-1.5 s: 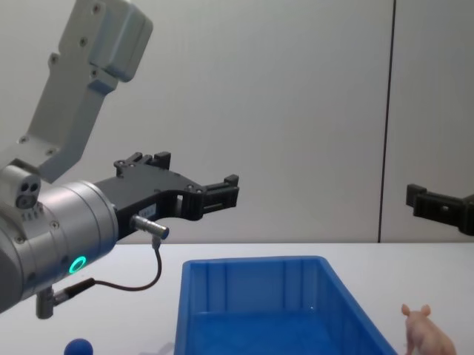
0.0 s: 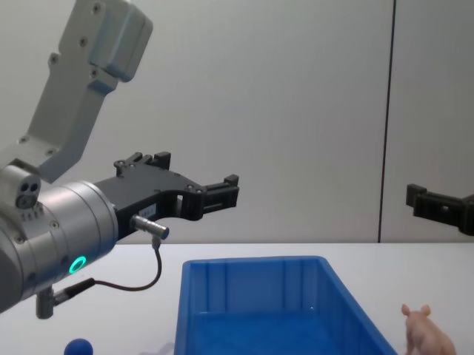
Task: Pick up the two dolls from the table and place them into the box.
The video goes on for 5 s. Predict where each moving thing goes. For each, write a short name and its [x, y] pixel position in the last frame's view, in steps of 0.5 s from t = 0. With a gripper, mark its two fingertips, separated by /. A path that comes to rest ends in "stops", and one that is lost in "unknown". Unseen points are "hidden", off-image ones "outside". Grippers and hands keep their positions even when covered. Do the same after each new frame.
brown toy lion: hidden hidden hidden hidden hidden hidden hidden [470, 292] [446, 235] [370, 232] [265, 300]
robot's right gripper: [410, 196]/outside [410, 196]/outside [424, 201]/outside [454, 227]/outside outside outside outside outside [445, 250]/[466, 248] [370, 232]/[388, 230] [305, 238]/[336, 234]

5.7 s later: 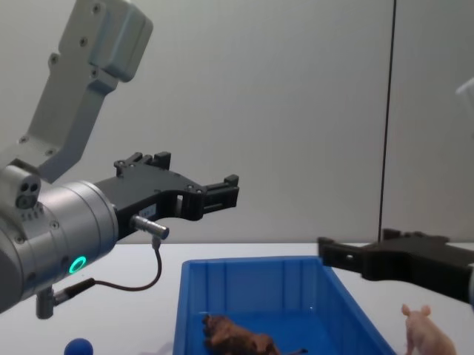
pink toy pig: [427, 335] [427, 335] [427, 335] [427, 335] [426, 335] [425, 311] [400, 257] [338, 269] [235, 335] [213, 351] [213, 351]
robot's right gripper: [320, 248]/[380, 239] [374, 257]/[440, 246] [403, 294]/[471, 281] [404, 336]/[471, 322] [410, 354]/[451, 344] [418, 335]/[444, 329] [393, 267]/[419, 260] [333, 229]/[357, 223] [294, 228]/[345, 218] [329, 232]/[393, 221] [384, 238]/[452, 228]

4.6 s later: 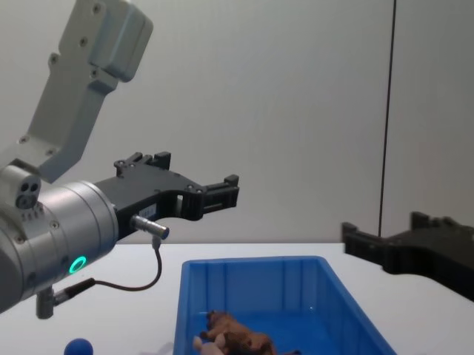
blue rounded toy: [78, 351] [78, 351] [78, 351] [78, 351] [78, 351] [78, 351] [77, 351] [80, 346] [112, 308] [158, 261] [184, 288]
robot's left gripper: [166, 162]/[229, 185] [165, 163]/[228, 186] [142, 179]/[205, 201] [104, 220]/[169, 238] [67, 276]/[134, 290] [42, 323]/[106, 333] [50, 348]/[83, 353] [66, 348]/[82, 350] [94, 295]/[104, 297] [164, 230]/[170, 231] [228, 195]/[257, 203]
robot's right gripper: [343, 233]/[407, 222] [389, 239]/[458, 229] [403, 241]/[473, 231] [407, 241]/outside stops

